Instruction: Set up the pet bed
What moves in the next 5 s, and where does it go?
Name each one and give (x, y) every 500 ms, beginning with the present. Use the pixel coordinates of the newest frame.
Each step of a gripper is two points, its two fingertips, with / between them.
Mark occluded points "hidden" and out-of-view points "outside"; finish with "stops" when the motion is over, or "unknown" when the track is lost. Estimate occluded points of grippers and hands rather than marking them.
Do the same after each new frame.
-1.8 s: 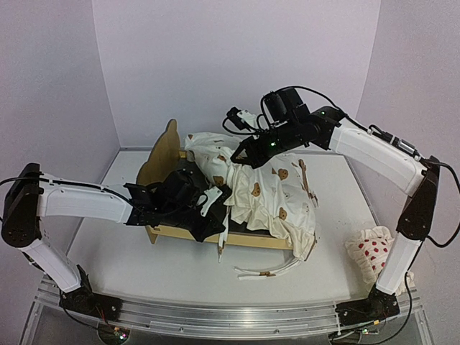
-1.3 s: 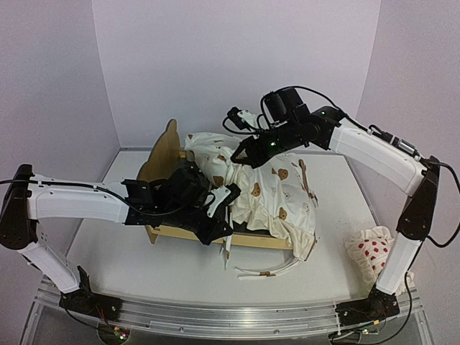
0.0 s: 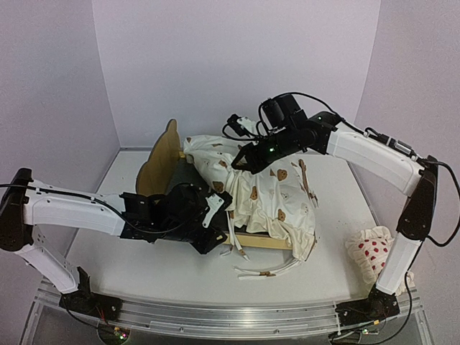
cream bear-print cushion with ties: (259, 191) (260, 190) (260, 190) (261, 190) (260, 190) (258, 191) (256, 192) (255, 193) (253, 194) (252, 194) (250, 195)
robot's left gripper: (218, 233)/(225, 239) (221, 229)/(227, 234) (227, 227)/(232, 232) (233, 229)/(233, 230) (225, 222)/(225, 222) (198, 192)/(198, 192) (185, 180)/(185, 180) (183, 188)/(183, 188) (177, 199)/(177, 199) (174, 207)/(174, 207) (172, 214)/(172, 214)
robot's right gripper: (235, 165)/(235, 165) (239, 161)/(240, 161) (240, 162)/(240, 162) (240, 163)/(240, 163) (239, 165)/(239, 164) (231, 169)/(231, 169) (224, 173)/(224, 173) (222, 176)/(222, 176) (220, 180)/(220, 180) (219, 183)/(219, 183) (214, 187)/(214, 186)

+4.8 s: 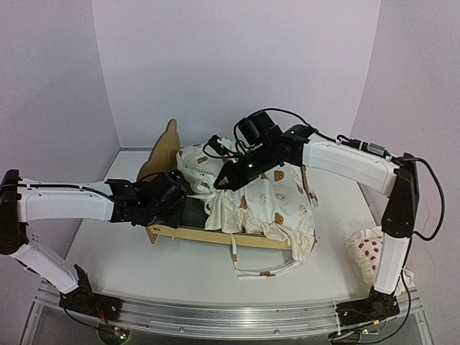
robot's left gripper: (173, 210)/(173, 210) (167, 218)/(176, 220) (162, 217)/(182, 223) (157, 237)/(173, 242) (155, 252)/(170, 255) (160, 247)/(173, 250) (165, 241)/(177, 243) (170, 237)/(178, 238) (173, 235)/(173, 235) (171, 244)/(171, 244) (168, 250)/(168, 250)
robot's right gripper: (217, 185)/(217, 185) (211, 190)/(211, 190) (215, 186)/(216, 186) (218, 185)/(219, 185) (217, 188)/(217, 188) (217, 193)/(218, 193) (217, 194)/(217, 194) (217, 194)/(217, 194) (217, 194)/(217, 194) (216, 195)/(216, 195) (210, 191)/(210, 191)

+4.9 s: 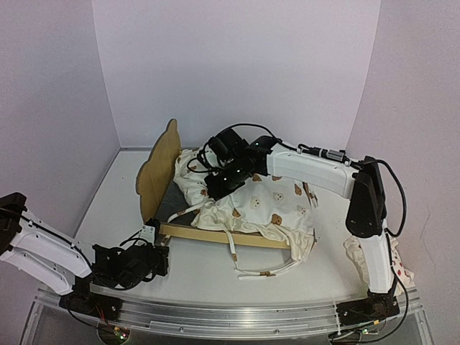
cream bear-print cushion with ties: (247, 196) (244, 196) (241, 196) stops
robot's left gripper: (167, 249)/(167, 249) (166, 254)/(166, 254) (151, 253)/(151, 253) (156, 233)/(156, 233) (153, 219)/(153, 219) (151, 222)/(151, 222) (151, 225)/(151, 225) (150, 226)/(150, 226) (138, 234)/(138, 234) (135, 233)/(135, 233) (147, 239)/(147, 239)
robot's right gripper: (212, 193)/(212, 193) (190, 196)/(190, 196) (173, 203)/(174, 202) (159, 203)/(179, 200) (177, 200)/(200, 194) (208, 253)/(226, 240) (218, 253)/(233, 242) (218, 248)/(218, 248) (161, 269)/(161, 269) (148, 286)/(157, 280) (174, 284)/(191, 267)

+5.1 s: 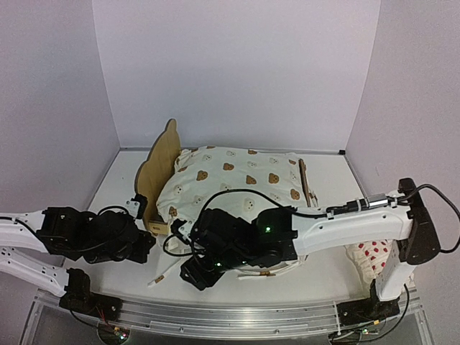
robot's left gripper: (153, 242)/(153, 242) (180, 264)/(180, 264) (175, 270)/(196, 278) (153, 268)/(173, 273) (145, 279)/(158, 282) (154, 279)/(163, 282) (159, 280)/(159, 281) (158, 278)/(158, 278) (159, 276)/(159, 276) (158, 275)/(158, 275) (164, 267)/(164, 267)
robot's right gripper: (183, 275)/(200, 259) (204, 262)/(220, 250) (213, 251)/(228, 240) (211, 254)/(225, 244) (206, 264)/(219, 254) (206, 265)/(218, 256) (202, 266)/(214, 258) (191, 265)/(201, 258) (181, 258)/(191, 253) (178, 250)/(186, 246) (186, 250)/(186, 250)

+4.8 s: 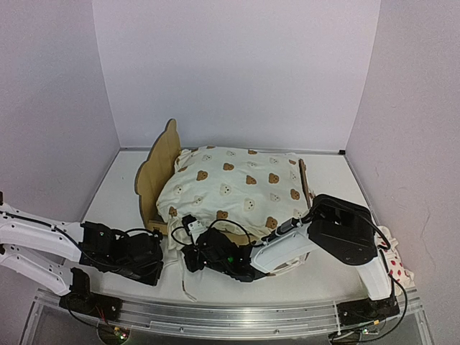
robot's left gripper: (158, 275)/(158, 275) (173, 256)/(173, 256) (182, 249)/(182, 249) stops
robot's right gripper: (182, 247)/(183, 247) (187, 251)/(187, 251) (188, 249)/(188, 249) (186, 257)/(193, 253) (200, 255)/(209, 248) (201, 249)/(208, 244) (193, 249)/(200, 244) (189, 247)/(195, 242) stops

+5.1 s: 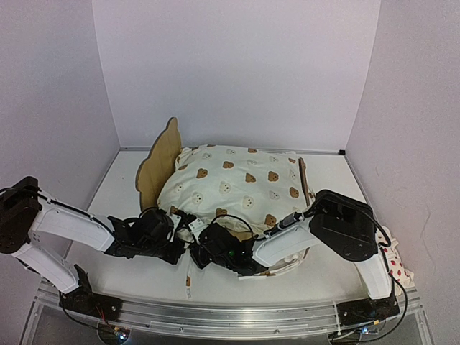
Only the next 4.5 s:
robot's left gripper: (185, 250)/(185, 250) (186, 251)/(186, 251) (186, 245)/(189, 246) (183, 240)/(190, 243) (173, 253)/(180, 256) (170, 254)/(179, 257) (170, 254)/(180, 257) (176, 256)/(176, 256) (176, 250)/(176, 250) (181, 247)/(181, 247)
robot's right gripper: (190, 246)/(194, 243) (191, 244)/(191, 244) (189, 239)/(189, 239) (194, 246)/(194, 246) (197, 250)/(198, 249) (203, 251)/(205, 250) (207, 252)/(208, 251) (208, 252)/(210, 251) (205, 252)/(207, 250) (199, 250)/(203, 247)

